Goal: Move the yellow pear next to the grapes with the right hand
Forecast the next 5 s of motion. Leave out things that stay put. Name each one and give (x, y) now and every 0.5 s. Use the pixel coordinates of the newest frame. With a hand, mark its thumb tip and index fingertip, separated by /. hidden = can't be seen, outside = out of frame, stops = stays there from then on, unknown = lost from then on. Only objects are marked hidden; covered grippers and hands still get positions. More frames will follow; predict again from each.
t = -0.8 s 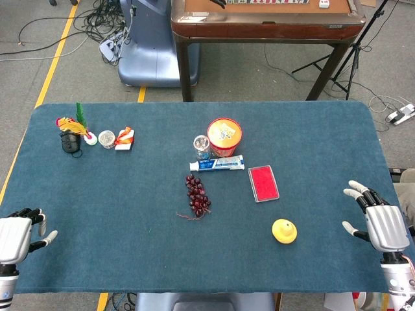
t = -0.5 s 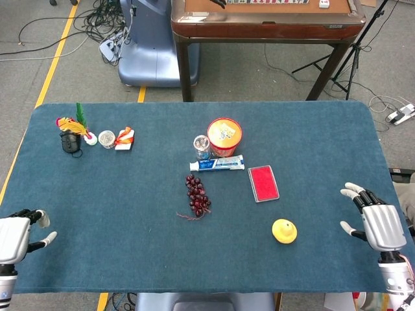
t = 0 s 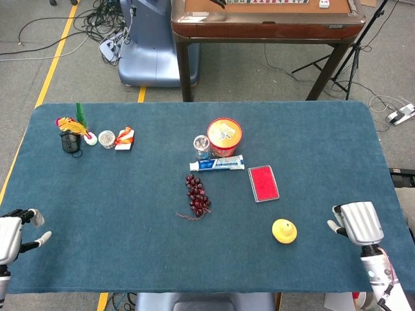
yellow pear: (284, 231) (284, 231) (282, 231) (267, 229) (251, 227) (239, 227) (239, 227) (238, 223) (237, 218) (236, 209) hidden
right robot hand: (329, 222)/(337, 214) (311, 226)/(315, 218) (296, 230)/(296, 222) (280, 230)/(280, 222) (265, 225)/(263, 217) (252, 224)/(250, 216) (257, 236)/(255, 227) (246, 235)/(245, 227) (237, 233)/(236, 224) (234, 224)/(233, 216) (228, 217)/(226, 209)

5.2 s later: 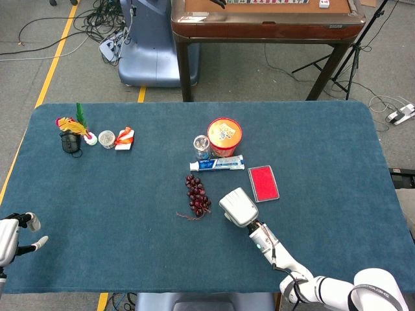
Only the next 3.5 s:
left robot hand: (47, 237)/(36, 229) (47, 237)/(36, 230) (47, 238)/(36, 230) (48, 238)/(37, 230) (47, 238)/(36, 230) (46, 238)/(35, 229) (46, 237)/(36, 229) (46, 237)/(39, 215)
right robot hand: (226, 214)/(223, 207) (223, 211)/(221, 204) (221, 220)/(218, 213) (230, 216)/(227, 208) (230, 210)/(227, 202) (221, 205)/(218, 198) (226, 216)/(221, 206) (266, 225)/(258, 207)

